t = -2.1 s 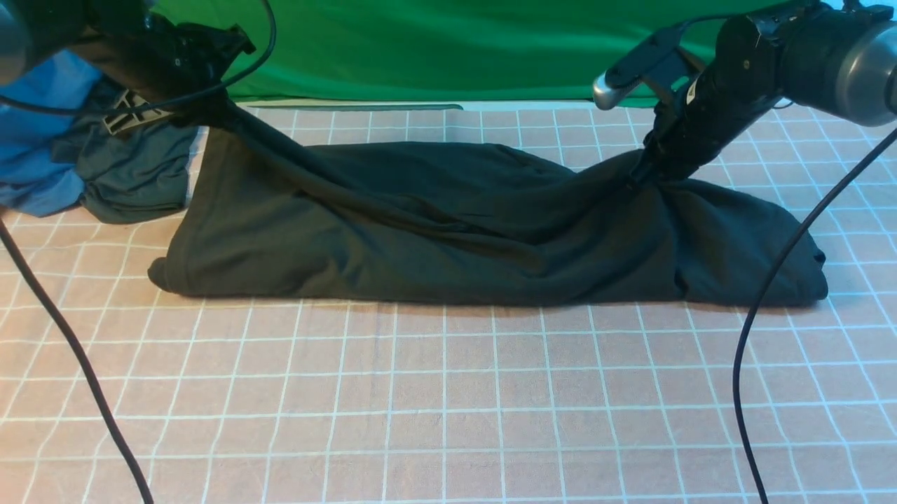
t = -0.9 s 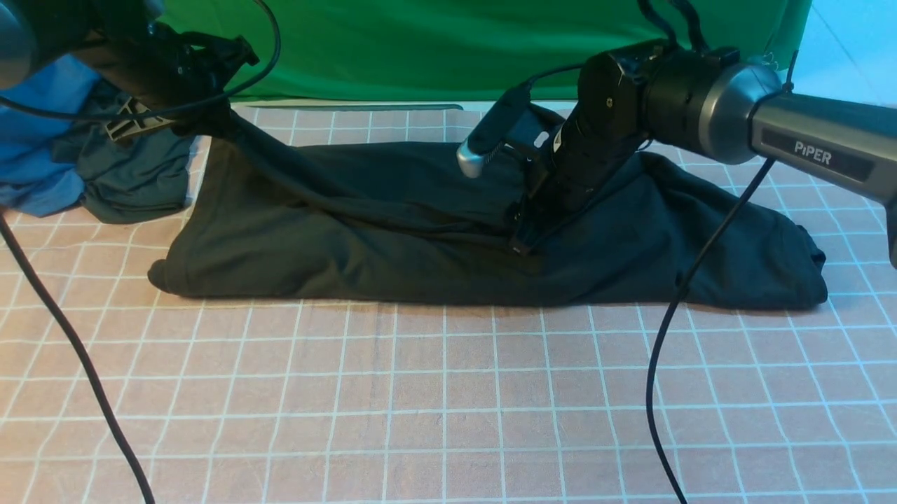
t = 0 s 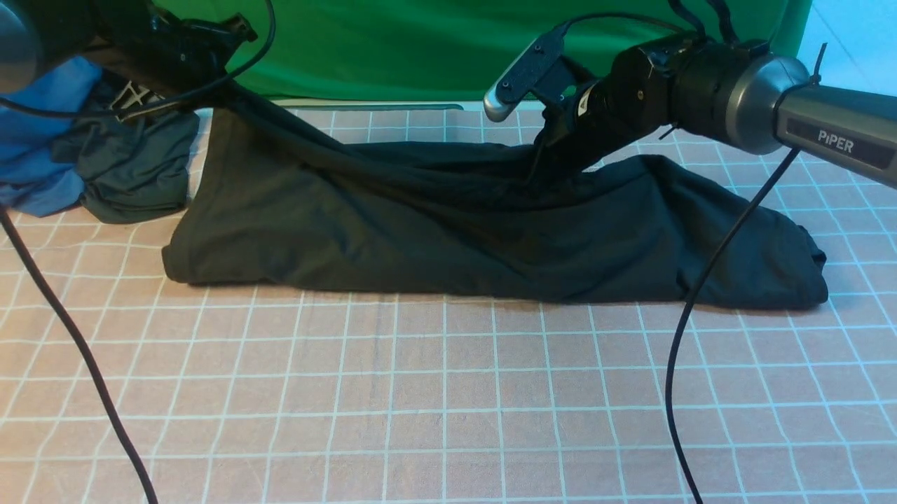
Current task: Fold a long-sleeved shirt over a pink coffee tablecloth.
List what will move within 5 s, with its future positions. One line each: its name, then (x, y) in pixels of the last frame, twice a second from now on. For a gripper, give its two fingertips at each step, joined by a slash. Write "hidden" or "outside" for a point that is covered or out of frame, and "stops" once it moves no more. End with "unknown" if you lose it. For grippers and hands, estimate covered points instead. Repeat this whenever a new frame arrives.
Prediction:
robot's left gripper: (226, 95)/(230, 93) (230, 107)/(234, 104) (231, 114)/(234, 111) (231, 113)/(235, 110) (231, 111)/(235, 108) (228, 84)/(232, 81) (229, 93)/(232, 91) (225, 99)/(231, 96) (213, 108)/(243, 88) (209, 151)/(211, 150) (182, 213)/(220, 204)
robot's right gripper: (539, 159)/(543, 155) (521, 137)/(542, 113) (543, 184)/(567, 153) (526, 202)/(546, 169) (520, 167)/(523, 161) (537, 127)/(541, 121) (532, 123)/(536, 118) (528, 113)/(533, 107) (515, 94)/(542, 67) (594, 94)/(597, 92) (629, 129)/(632, 127)

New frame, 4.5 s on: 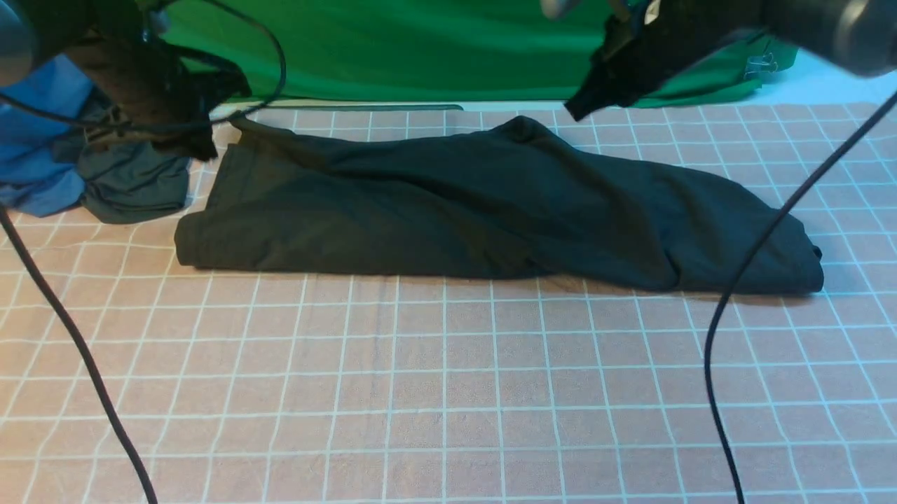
dark long-sleeved shirt: (485, 211) (481, 231) (477, 250) (473, 269) (469, 289) (465, 308) (461, 327) (457, 346) (453, 366) (449, 385) (446, 404)
robot's left gripper: (209, 151)/(211, 150) (182, 213)/(220, 204) (208, 252)/(220, 250) (144, 259)/(154, 258) (128, 281)/(137, 279) (129, 283)/(139, 281) (100, 319)/(111, 317) (45, 455)/(58, 452) outside/(30, 478) (107, 378)/(146, 357) (204, 367)/(206, 366)
robot's right gripper: (594, 94)/(597, 92) (629, 129)/(632, 127) (638, 146)/(641, 144) (764, 221)/(768, 220) (766, 235)/(819, 228) (763, 281)/(770, 281) (871, 352)/(880, 351) outside outside outside (848, 380)/(878, 379)

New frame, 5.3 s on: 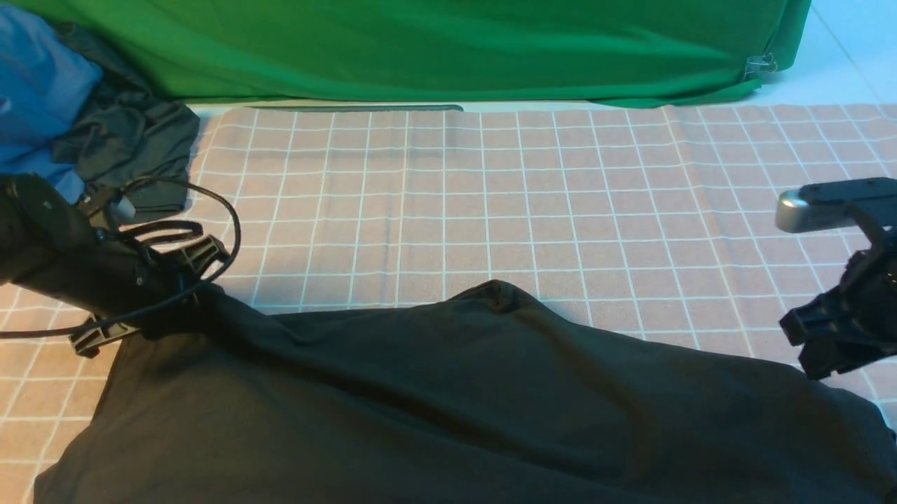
robot's left gripper: (203, 320)/(205, 319) (137, 275)/(138, 274) (266, 253)/(267, 252) (303, 305)/(335, 307) (315, 324)/(356, 328) (333, 325)/(334, 325) (328, 307)/(330, 308) (316, 313)/(359, 323) (330, 330)/(345, 334) (339, 296)/(341, 296) (340, 267)/(352, 271)
robot's right gripper: (805, 367)/(833, 363) (670, 281)/(693, 269) (604, 223)/(624, 211) (619, 274)/(639, 262) (615, 269)/(635, 256) (614, 267)/(634, 254) (613, 265)/(632, 252) (613, 263)/(631, 250) (612, 262)/(631, 249) stops

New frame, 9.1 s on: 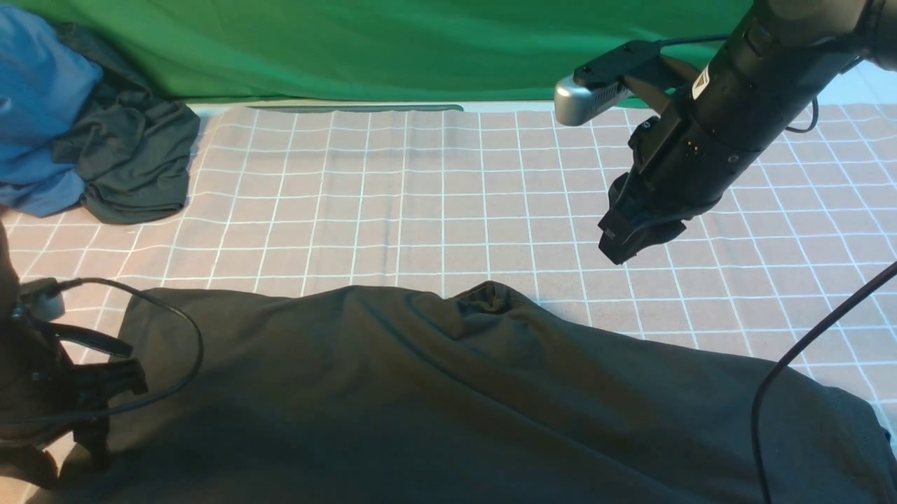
dark long-sleeved shirt: (435, 414) (435, 416) (435, 417) (435, 417) (435, 417) (435, 417) (435, 414) (435, 414) (435, 414) (437, 414) (493, 412)
robot's left gripper: (52, 474)/(99, 458) (74, 482)/(79, 481) (44, 491)/(49, 490) outside/(16, 499) (100, 348)/(119, 338) (122, 384)/(124, 383) (121, 377)/(122, 376) (134, 391)/(136, 390) (163, 379)/(165, 378) (163, 375)/(164, 374) (245, 367)/(247, 367)
robot's right gripper: (607, 252)/(625, 238) (607, 253)/(625, 239) (607, 252)/(624, 238) (610, 259)/(628, 245) (545, 301)/(548, 298) (490, 326)/(492, 324) (563, 209)/(566, 207) (837, 265)/(845, 263) (834, 440)/outside (844, 464)/(860, 464) outside

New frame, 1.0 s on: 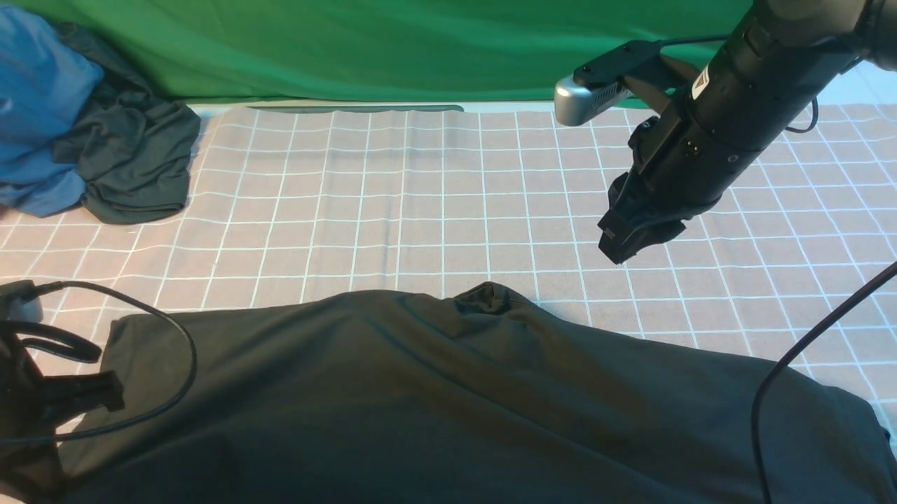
dark long-sleeved shirt: (435, 417) (435, 417) (435, 417) (435, 417) (435, 414) (435, 414) (435, 414) (437, 414) (493, 412) stops
robot's left gripper: (44, 491)/(49, 490) outside/(16, 499) (100, 348)/(119, 338) (122, 384)/(124, 383) (121, 377)/(122, 376) (134, 391)/(136, 390) (163, 379)/(165, 378) (163, 375)/(164, 374) (245, 367)/(247, 367) (410, 418)/(412, 418) (364, 488)/(365, 488)
robot's right gripper: (607, 252)/(624, 238) (610, 259)/(628, 245) (545, 301)/(548, 298) (490, 326)/(492, 324) (563, 209)/(566, 207) (837, 265)/(845, 263) (834, 440)/outside (844, 464)/(860, 464) outside outside outside

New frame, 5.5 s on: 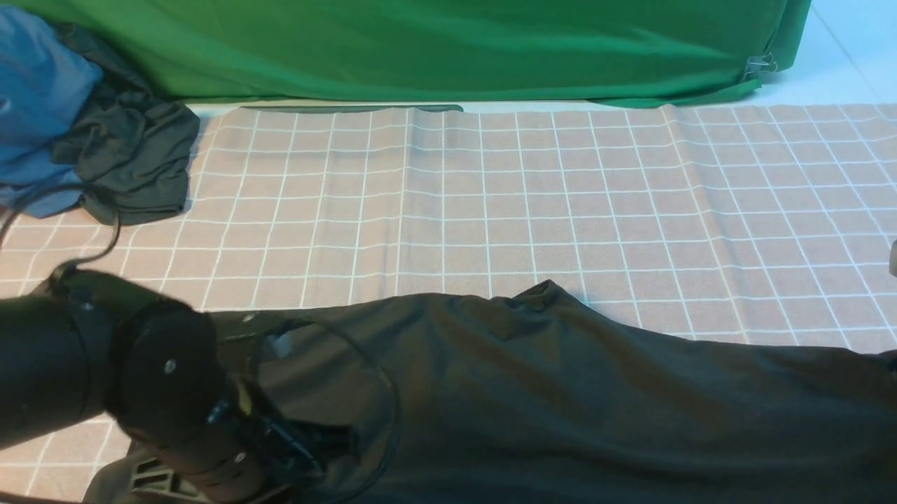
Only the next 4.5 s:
dark long-sleeved shirt: (499, 413) (494, 403) (480, 396) (429, 402) (377, 407) (335, 412) (331, 414) stops
robot's left gripper: (294, 503)/(296, 503) outside (190, 401)/(192, 401) (117, 304)/(119, 303) (39, 277)/(41, 276) (2, 283)/(5, 282) outside outside (53, 293)/(55, 292) (232, 330)/(234, 330)
robot's right gripper: outside outside (731, 260)/(743, 259) (515, 275)/(527, 273) (324, 318)/(338, 315) (183, 363)/(199, 358) (140, 412)/(156, 406) (92, 414)/(157, 388) (332, 267)/(365, 227) (524, 269)/(549, 235)

